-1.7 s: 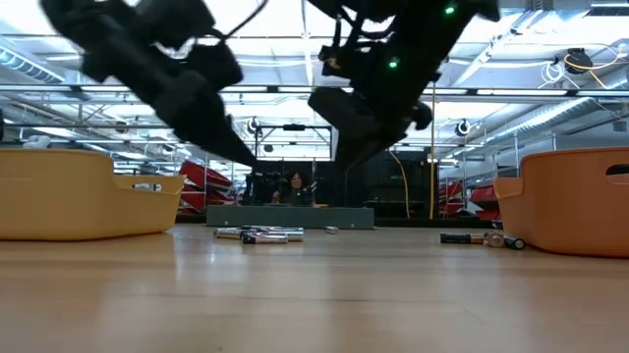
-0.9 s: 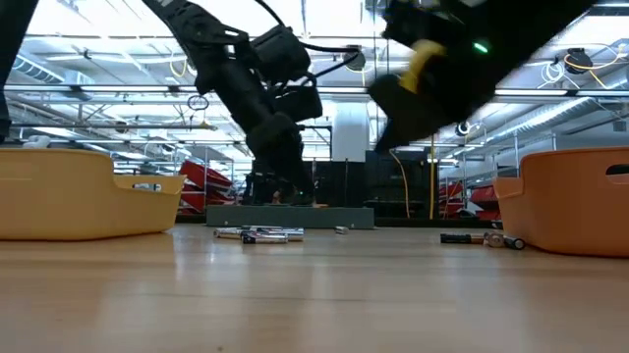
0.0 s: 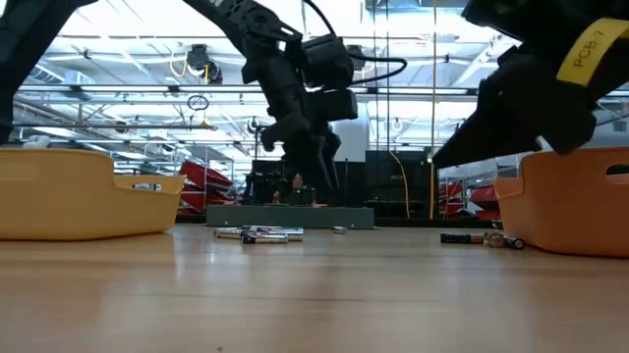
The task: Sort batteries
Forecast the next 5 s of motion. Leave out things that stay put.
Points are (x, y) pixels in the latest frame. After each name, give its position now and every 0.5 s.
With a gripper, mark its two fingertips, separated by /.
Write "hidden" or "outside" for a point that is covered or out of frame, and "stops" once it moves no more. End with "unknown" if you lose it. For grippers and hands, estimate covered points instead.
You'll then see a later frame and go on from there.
silver and black battery: (339, 229) (341, 229) (346, 229) (346, 229) (342, 229) (343, 229) (345, 230) (351, 230) (337, 224) (319, 216) (301, 208)
robot's left gripper: (336, 195)/(329, 197) (337, 194)/(328, 197) (341, 192)/(332, 195) (349, 173)/(344, 175) (286, 127)/(284, 125) (255, 130)/(252, 130) (244, 137)/(241, 139) (244, 137)/(241, 139) (244, 137)/(242, 138) (243, 137)/(242, 138) (234, 139)/(233, 143)
robot's right gripper: (434, 162)/(440, 156) (421, 177)/(428, 173) (424, 142)/(429, 141) (402, 159)/(411, 157) (350, 177)/(360, 177) (329, 211)/(344, 210) (334, 227)/(346, 225) (339, 231)/(352, 230) (342, 239)/(349, 239) (326, 237)/(327, 237) (294, 207)/(294, 207)

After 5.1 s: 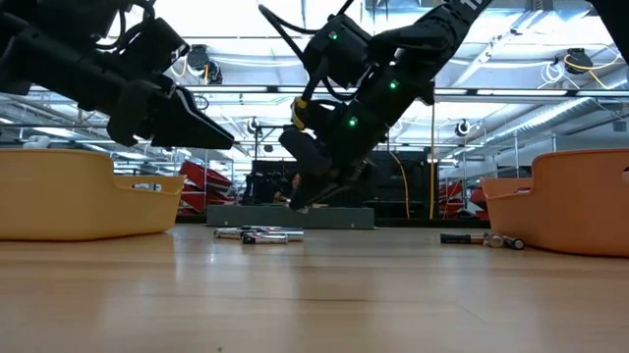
silver and black battery: (298, 207) (238, 128) (209, 94) (207, 107) (211, 124) (208, 123) (212, 129) (185, 128) (140, 127) hidden hidden
robot's left gripper: (233, 139)/(232, 143) (188, 106)/(190, 110) (184, 95)/(182, 97) (211, 92)/(205, 109) (215, 117)/(199, 133) (224, 117)/(206, 135) (216, 126)/(212, 129) (211, 120)/(207, 122) (151, 112)/(148, 112) (73, 172)/(73, 171) (63, 191)/(63, 191)
robot's right gripper: (292, 205)/(293, 205) (234, 127)/(234, 128) (206, 90)/(206, 91) (208, 103)/(208, 103) (214, 125)/(215, 126) (209, 119)/(210, 120) (214, 127)/(214, 128) (208, 118)/(213, 128) (250, 79)/(259, 95) (287, 146)/(299, 150) (281, 128)/(292, 133)

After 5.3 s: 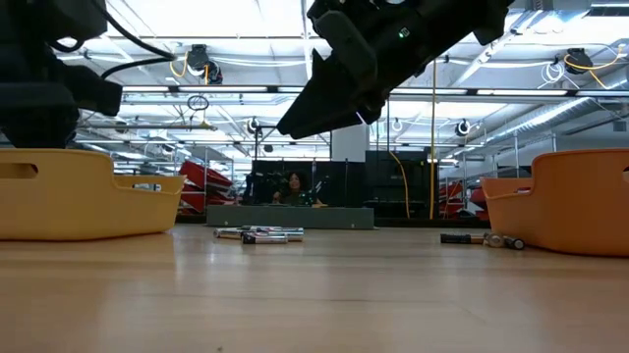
silver and black battery: (233, 234) (233, 234) (233, 234) (233, 234) (233, 234) (233, 234) (233, 234) (136, 241) hidden hidden hidden
silver and black battery: (262, 230) (262, 230) (262, 230) (262, 230) (262, 230) (262, 230) (262, 230) (274, 230) (285, 229) stops
slim silver and black battery: (265, 239) (265, 239) (265, 239) (265, 239) (265, 239) (265, 239) (265, 239) (276, 239) stops
robot's left gripper: (62, 193)/(62, 193) (158, 130)/(157, 128) (216, 171)/(210, 173) (234, 209)/(235, 210) (238, 225)/(241, 226) (235, 226)/(239, 227) (233, 225)/(238, 222) (232, 239)/(235, 240) (235, 212)/(229, 215) outside outside
robot's right gripper: (280, 127)/(290, 132) (256, 139)/(273, 144) (308, 153)/(323, 153) (308, 147)/(324, 150) (306, 154)/(320, 152) (300, 160)/(313, 157) (302, 162)/(315, 159) (302, 159)/(315, 157) (261, 143)/(275, 149) (289, 176)/(297, 174) (261, 147)/(269, 151)

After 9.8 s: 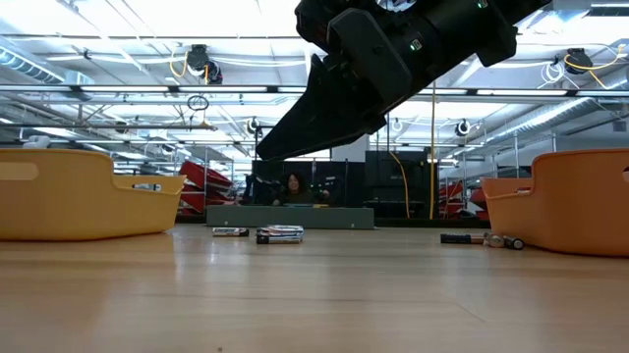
robot's left gripper: outside outside outside outside outside outside outside outside (72, 110)/(71, 110) (90, 168)/(90, 168) (113, 167)/(112, 168)
robot's right gripper: (259, 150)/(266, 154) (259, 150)/(266, 154) (259, 150)/(266, 154) (257, 142)/(264, 147) (255, 138)/(262, 145) (255, 139)/(262, 145) (255, 139)/(262, 145) (261, 143)/(272, 150) (262, 141)/(274, 149) (262, 142)/(275, 150) (269, 152)/(280, 158)

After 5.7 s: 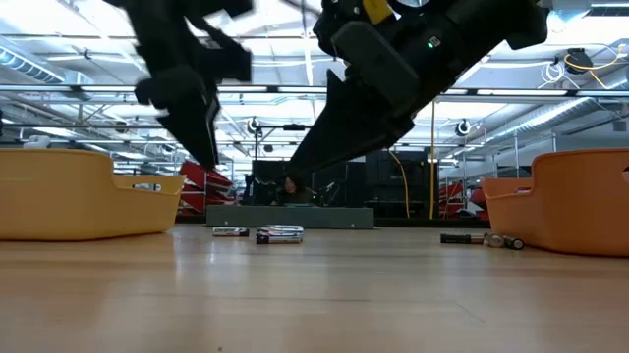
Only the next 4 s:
silver and black battery: (284, 229) (284, 229) (284, 229) (273, 225) (220, 201) (167, 177) (135, 163) hidden hidden
robot's left gripper: (214, 169)/(211, 172) (265, 196)/(261, 201) (277, 214)/(270, 219) (284, 244)/(277, 250) (271, 194)/(269, 195) (162, 161)/(161, 159) (140, 170)/(139, 167) (129, 175)/(128, 174) (118, 178)/(115, 178)
robot's right gripper: (292, 165)/(302, 167) (311, 174)/(320, 174) (324, 160)/(330, 161) (326, 163)/(332, 163) (325, 175)/(334, 172) (334, 176)/(343, 175) stops

